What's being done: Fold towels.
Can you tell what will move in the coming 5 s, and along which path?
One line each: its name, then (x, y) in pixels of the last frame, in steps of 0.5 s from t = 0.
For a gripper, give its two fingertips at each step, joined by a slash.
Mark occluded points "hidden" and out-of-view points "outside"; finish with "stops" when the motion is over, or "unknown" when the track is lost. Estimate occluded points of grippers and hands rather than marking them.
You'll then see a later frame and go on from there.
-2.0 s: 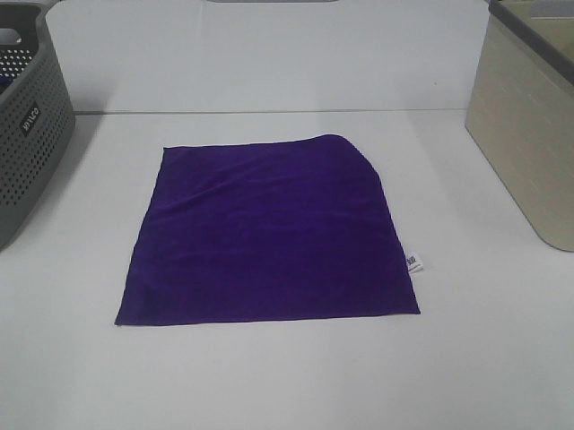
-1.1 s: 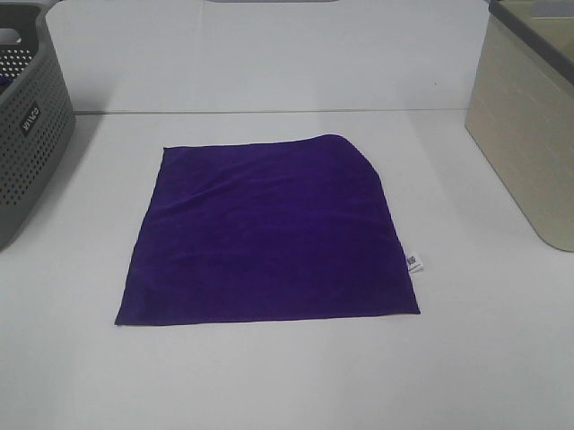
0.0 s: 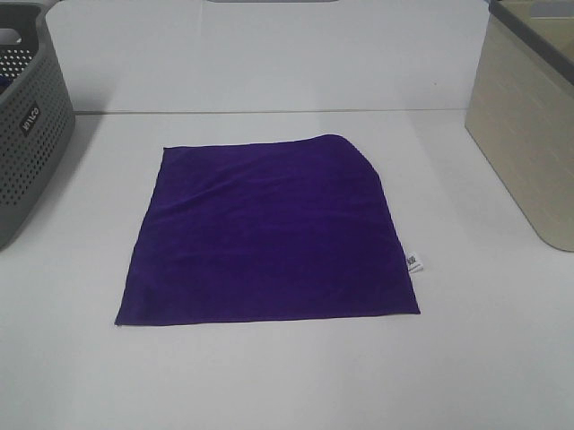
left gripper: outside outside outside outside outside outside (71, 250)/(6, 265) (120, 274)/(53, 289) (140, 266)/(79, 287) (155, 262)/(97, 284) (186, 275)/(139, 289)
right gripper: outside outside outside outside outside outside (463, 227)/(531, 237) (422, 254)/(479, 269) (405, 256)/(456, 277) (393, 251)/(439, 276) (370, 261)/(409, 276)

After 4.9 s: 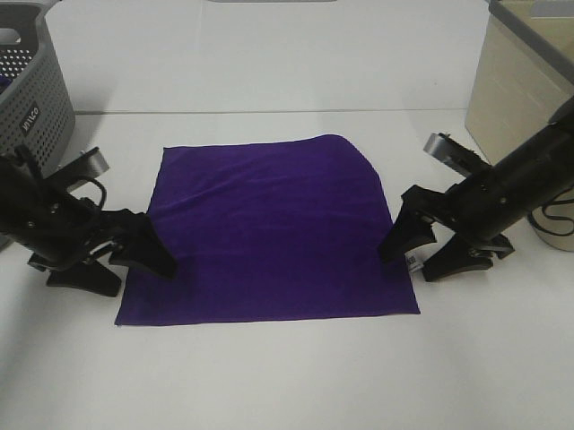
purple towel: (268, 235) (271, 234) (268, 206) (266, 176) (264, 149) (262, 157) (264, 168) stops
left gripper: (172, 272)/(117, 289) (224, 283)/(197, 288) (217, 233)/(197, 237) (205, 179)/(191, 182) (193, 126)/(184, 130) (191, 141)/(181, 146) (203, 153)/(191, 157) (207, 152)/(157, 149) (201, 155)/(143, 158) (189, 161)/(138, 177) (178, 167)/(133, 195)
right gripper: (382, 257)/(427, 277) (337, 271)/(361, 273) (338, 216)/(356, 218) (343, 158)/(356, 159) (345, 104)/(354, 107) (322, 115)/(331, 117) (328, 140)/(338, 142) (330, 126)/(363, 121) (335, 120)/(377, 114) (341, 118)/(385, 114) (347, 116)/(393, 114)

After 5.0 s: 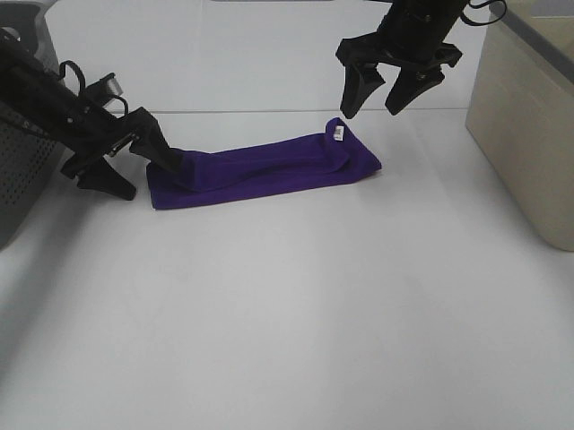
purple towel: (264, 168) (270, 168) (287, 168) (220, 163) (244, 168) (266, 165) (275, 164) stops
left gripper: (178, 167)/(133, 195) (218, 167)/(178, 187) (216, 185)/(206, 189) (153, 132)/(142, 136) (232, 151)/(223, 155) (303, 141)/(270, 151) (322, 106)/(280, 120) (258, 87)/(210, 89) outside outside outside
right gripper: (347, 116)/(393, 114) (347, 116)/(393, 114) (346, 116)/(393, 114) (347, 115)/(394, 112) (352, 82)/(400, 79) (353, 69)/(402, 68) (357, 53)/(408, 52) (364, 40)/(416, 38) outside outside outside

